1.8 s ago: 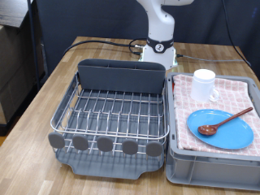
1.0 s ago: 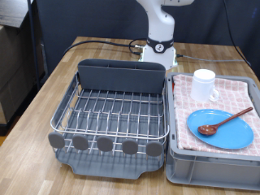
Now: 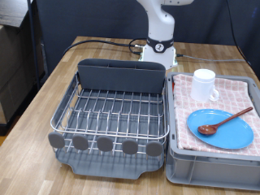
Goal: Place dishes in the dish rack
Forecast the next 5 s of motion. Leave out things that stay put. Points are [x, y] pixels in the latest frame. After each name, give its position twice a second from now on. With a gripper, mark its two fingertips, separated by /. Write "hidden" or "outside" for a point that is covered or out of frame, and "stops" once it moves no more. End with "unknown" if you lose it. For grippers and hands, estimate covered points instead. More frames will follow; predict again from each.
gripper: outside [217, 3]/[251, 8] [221, 28]/[253, 35] [217, 50]/[248, 58] [221, 60]/[253, 68] [226, 77]/[257, 86] [225, 95]/[255, 105] [223, 106]/[251, 117] [222, 111]/[249, 123] [224, 116]/[244, 124] [231, 119]/[235, 121]

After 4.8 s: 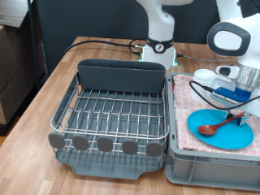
brown wooden spoon: [223, 122] [227, 121] [230, 120] [234, 102] [221, 94] [193, 74] [180, 60] [177, 53] [171, 47] [160, 45] [160, 42]
gripper: [229, 118]/[237, 122] [232, 118]/[235, 120] [235, 113]/[238, 115] [238, 96]/[242, 97] [229, 90]/[233, 92] [207, 73]/[209, 75] [192, 60]/[193, 61] [187, 53]/[188, 55] [179, 49]/[180, 50] [167, 46]/[167, 47] [167, 43]/[167, 44]

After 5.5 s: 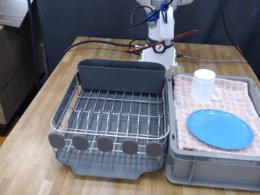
brown wooden spoon: [160, 42] [156, 45] [150, 45] [142, 46] [139, 50] [136, 56] [132, 68] [131, 71] stops
gripper: [168, 42]/[168, 43] [162, 45]/[162, 46] [158, 43]/[158, 44] [146, 44]/[146, 45] [144, 47]/[144, 48] [142, 52]/[142, 53] [138, 58]/[137, 61] [136, 56]/[133, 66] [141, 47]/[138, 57] [150, 34]/[151, 44] [151, 34]/[159, 42]

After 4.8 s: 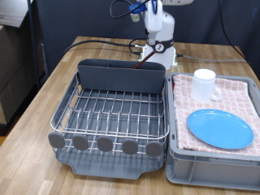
gripper: [148, 35]/[151, 44] [160, 34]/[176, 41] [177, 35]/[197, 44] [187, 42]/[212, 51] [192, 61]/[219, 66] [192, 73]/[219, 76] [189, 85]/[215, 89] [191, 97]/[216, 102] [191, 100]/[216, 106] [195, 103]/[219, 109] [195, 108]/[220, 112]

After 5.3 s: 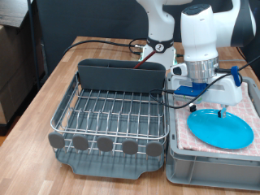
blue plate: [220, 129] [226, 132] [233, 133] [232, 130] [228, 118] [224, 103] [215, 88] [201, 78] [162, 69] [132, 65] [111, 61]
gripper: [195, 110]/[220, 115] [198, 114]/[216, 118] [206, 116]/[208, 116] [205, 112]/[206, 112] [208, 91]/[209, 91] [206, 77]/[206, 77] [200, 59]/[201, 59] [193, 51]/[194, 52] [155, 36]/[156, 37] [111, 31]/[111, 32] [103, 31]/[103, 31]

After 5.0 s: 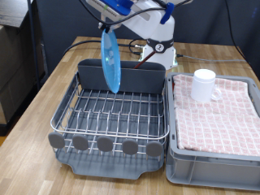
blue plate: [111, 61] [87, 60] [83, 67] [85, 80] [87, 92] [89, 98] [88, 101] [86, 102] stops
gripper: [103, 31]/[103, 31] [80, 31]/[80, 31] [74, 38]/[75, 39] [77, 55]/[78, 55] [79, 67]/[80, 67] [82, 73]/[83, 73] [82, 72]/[88, 75] [81, 67]/[105, 76] [78, 54]/[107, 64] [80, 47]/[110, 57] [112, 45]/[144, 50]

